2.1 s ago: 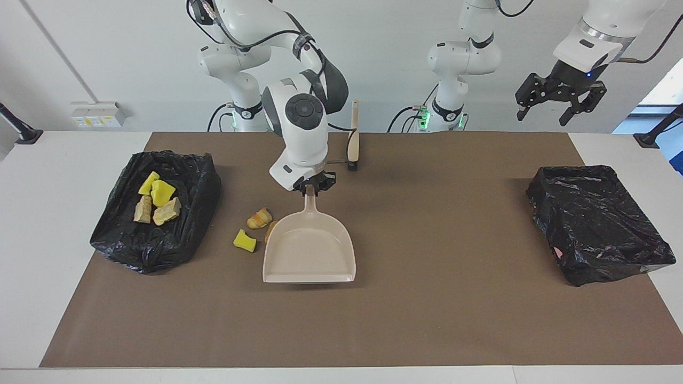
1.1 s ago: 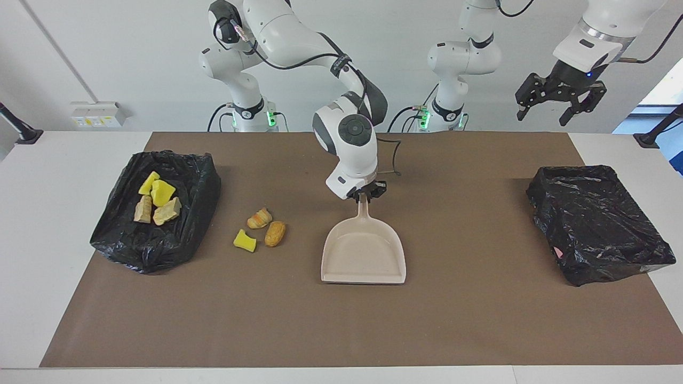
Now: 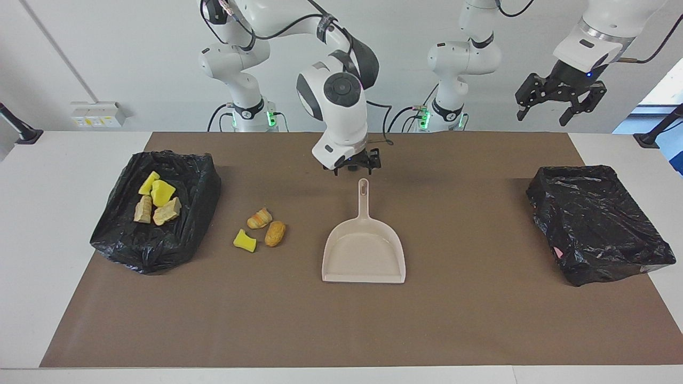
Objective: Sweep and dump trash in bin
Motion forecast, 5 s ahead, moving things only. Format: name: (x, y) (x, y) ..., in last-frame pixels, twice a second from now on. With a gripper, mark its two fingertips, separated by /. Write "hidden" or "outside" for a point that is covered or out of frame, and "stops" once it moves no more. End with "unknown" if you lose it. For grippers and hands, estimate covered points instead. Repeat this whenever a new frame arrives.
robot's left gripper: (522, 118)/(562, 122) (522, 118)/(562, 122) (522, 118)/(562, 122) (522, 118)/(562, 122) (518, 117)/(558, 122) (466, 134)/(505, 140) (399, 163)/(433, 167) (361, 190)/(392, 192) (357, 200)/(387, 202) (350, 205)/(378, 207) (352, 206)/(377, 208)
robot's right gripper: (338, 174)/(368, 173) (330, 122)/(360, 121) (334, 109)/(361, 110) (339, 114)/(364, 116) (341, 116)/(364, 118) (344, 117)/(367, 118) (353, 118)/(360, 119) (351, 119)/(353, 120) (348, 122)/(351, 122) (352, 131)/(354, 131) (351, 130)/(358, 130)

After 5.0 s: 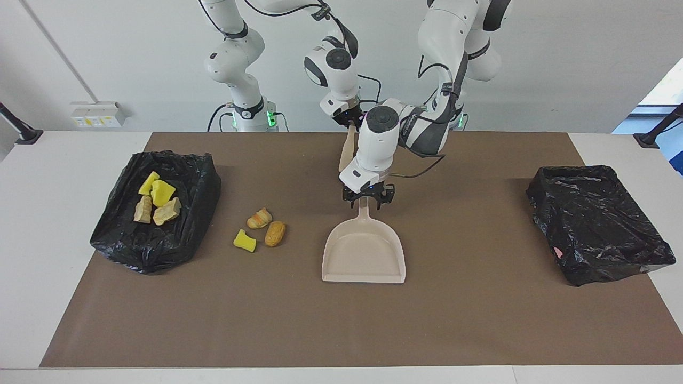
beige dustpan: (364, 244) (364, 244) (367, 246) (373, 247) (385, 247) (378, 235) (373, 228) (364, 222) (362, 219) (361, 216) (362, 214)
beige hand brush with black bristles: (348, 149) (348, 149) (348, 149) (348, 149) (349, 148) (320, 156) (281, 182) (243, 207) (234, 221) (248, 222) (270, 217)
yellow sponge piece: (245, 241) (245, 241) (245, 241) (245, 241) (245, 241) (245, 241) (245, 241) (245, 241) (245, 241) (258, 235) (281, 228)
brown oval nugget: (275, 234) (275, 234) (275, 234) (275, 234) (275, 234) (275, 234) (275, 234) (275, 234) (275, 234) (279, 234) (294, 235)
small croissant-like pastry: (259, 219) (259, 219) (259, 219) (259, 219) (259, 219) (259, 219) (259, 219) (259, 219) (259, 219) (265, 214) (271, 208)
robot's left gripper: (352, 206)/(377, 208) (357, 208)/(371, 209) (364, 210)/(374, 211) (382, 208)/(392, 210) (407, 212)/(416, 217) (411, 207)/(417, 215) (408, 206)/(413, 213) (400, 202)/(404, 210) (398, 202)/(401, 209) stops
robot's right gripper: (351, 130)/(358, 130) (348, 129)/(362, 130) (350, 128)/(364, 129) (354, 127)/(361, 127) (350, 125)/(357, 125) (323, 132)/(330, 133) (279, 154)/(287, 154) (236, 175)/(245, 176) (225, 193)/(233, 193) (236, 192)/(245, 191) (261, 184)/(268, 182)

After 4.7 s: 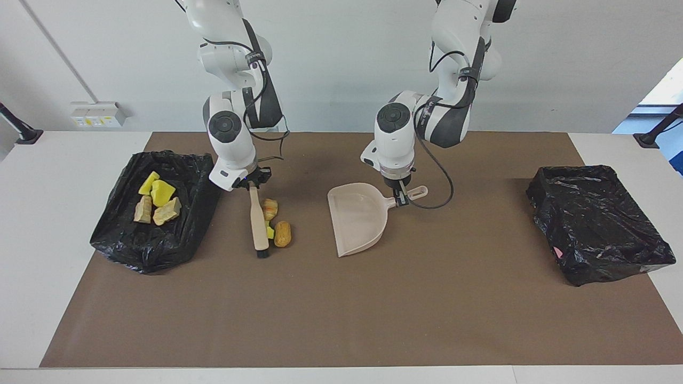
beige hand brush with black bristles: (258, 220) (279, 214) (300, 209) (315, 200) (321, 192) (281, 195) (245, 200) (253, 192) (279, 189) (311, 183) (335, 178)
yellow sponge piece: (268, 229) (292, 227) (317, 224) (335, 221) (345, 217) (345, 217) (345, 217) (346, 216) (344, 211) (348, 207) (353, 206)
brown oval nugget: (283, 234) (303, 236) (323, 239) (332, 241) (340, 240) (340, 240) (340, 240) (340, 239) (332, 235) stops
small croissant-like pastry: (269, 210) (273, 206) (276, 203) (276, 203) (276, 203) (276, 203) (276, 203) (276, 203) (298, 199) (333, 195) (354, 193)
robot's right gripper: (249, 189)/(257, 187) (274, 183)/(281, 182) (295, 178)/(302, 177) (320, 168)/(326, 165) (317, 158)/(322, 155) (276, 163)/(282, 160) (236, 168)/(244, 166) (247, 159)/(254, 158) (276, 160)/(283, 159) (311, 154)/(317, 152) (335, 146)/(341, 143)

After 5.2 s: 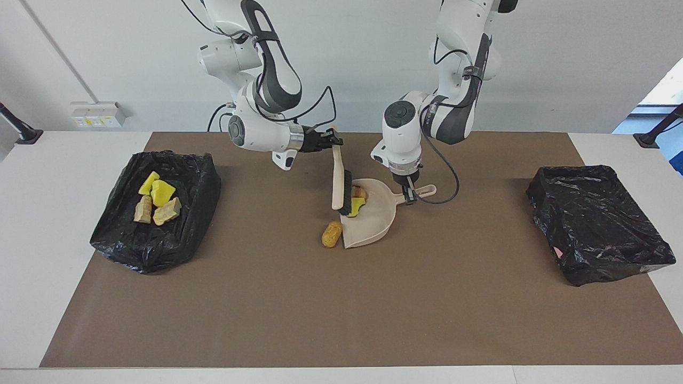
beige dustpan: (370, 209) (375, 210) (376, 213) (379, 215) (379, 215) (379, 215) (379, 215) (379, 215) (381, 215) (394, 214) (425, 208)
beige hand brush with black bristles: (340, 177) (303, 200) (296, 228) (332, 216) (346, 209) (351, 206) (355, 203) (349, 198) (319, 185) (322, 166) (333, 155)
yellow sponge piece: (355, 206) (360, 208) (361, 211) (364, 213) (381, 209) (384, 207) (385, 207) (386, 207) (387, 207) (399, 205) (430, 200)
brown oval nugget: (332, 234) (332, 234) (332, 234) (347, 226) (371, 217) (376, 216) (377, 217) (379, 216) (379, 216) (391, 215) (421, 210)
small croissant-like pastry: (355, 193) (359, 195) (359, 198) (361, 199) (362, 199) (362, 199) (365, 199) (367, 198) (369, 198) (381, 197) (411, 191)
robot's left gripper: (406, 197)/(409, 204) (411, 197)/(414, 205) (412, 197)/(416, 205) (415, 198)/(418, 206) (415, 198)/(419, 206) (415, 198)/(419, 206) (415, 198)/(419, 206) (415, 198)/(419, 206) (416, 198)/(419, 206) (429, 198)/(433, 206) (465, 193)/(469, 202)
robot's right gripper: (336, 146)/(342, 143) (298, 170)/(305, 168) (284, 198)/(291, 196) (315, 185)/(322, 183) (329, 178)/(337, 177) (336, 175)/(343, 174) (338, 175)/(345, 173) (340, 172)/(347, 171) (307, 157)/(315, 156) (313, 133)/(321, 133) (332, 128)/(339, 128)

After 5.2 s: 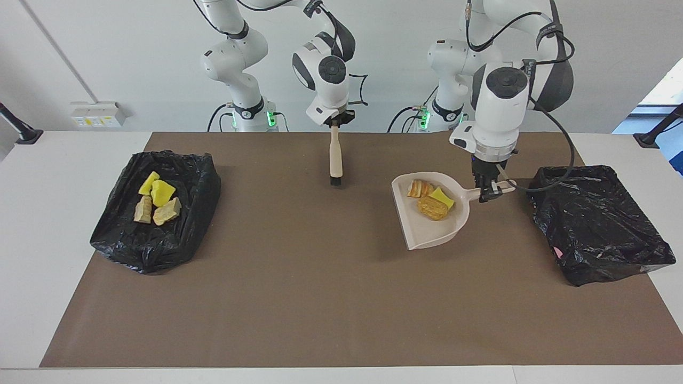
beige dustpan: (437, 206) (522, 203) (593, 197) (639, 199) (647, 201) (651, 198) (658, 188) (663, 182) (644, 189) (584, 216) (507, 238)
yellow sponge piece: (441, 198) (524, 194) (595, 188) (640, 189) (639, 195) (625, 197) (626, 197) (609, 207) (606, 209) hidden (606, 209)
brown oval nugget: (432, 208) (518, 205) (589, 198) (631, 200) (620, 209) (589, 224) (580, 228) (579, 229) (578, 229) hidden (578, 229)
small croissant-like pastry: (422, 189) (499, 186) (565, 180) (610, 182) (614, 187) (592, 191) (567, 195) (567, 195) (567, 195) hidden hidden
robot's left gripper: (480, 193)/(485, 201) (567, 188)/(574, 197) (645, 177)/(654, 185) outside outside outside outside outside outside (632, 181)/(642, 190) (533, 202)/(544, 210)
robot's right gripper: (331, 126)/(338, 126) (328, 127)/(335, 126) (331, 127)/(337, 127) (327, 129)/(340, 129) (324, 144)/(350, 143) (286, 165)/(316, 167) (225, 159)/(258, 162) (188, 132)/(224, 136) (171, 124)/(208, 127) (167, 123)/(206, 123) (166, 119)/(205, 119)

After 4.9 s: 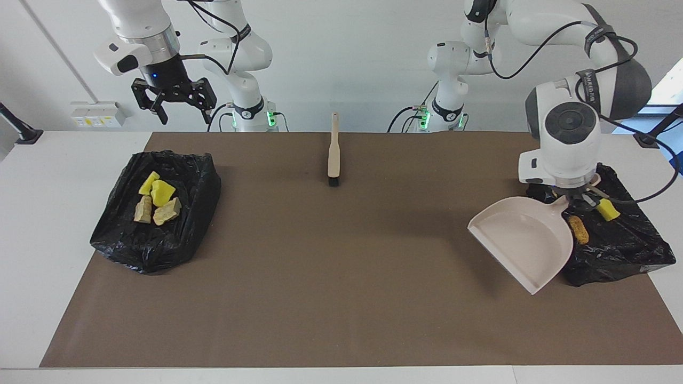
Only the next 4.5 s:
beige dustpan: (529, 236) (446, 244) (398, 245) (364, 250) (351, 260) stops
robot's left gripper: (563, 198)/(573, 206) (460, 204)/(471, 209) (401, 204)/(411, 206) (362, 206)/(372, 207) (345, 223)/(355, 223) (341, 223)/(353, 223) (336, 223)/(365, 223) (384, 209)/(416, 209) (453, 174)/(488, 178) (516, 144)/(555, 148)
robot's right gripper: (167, 122)/(206, 122) (160, 117)/(199, 118) (150, 117)/(190, 119) (161, 116)/(199, 116) stops

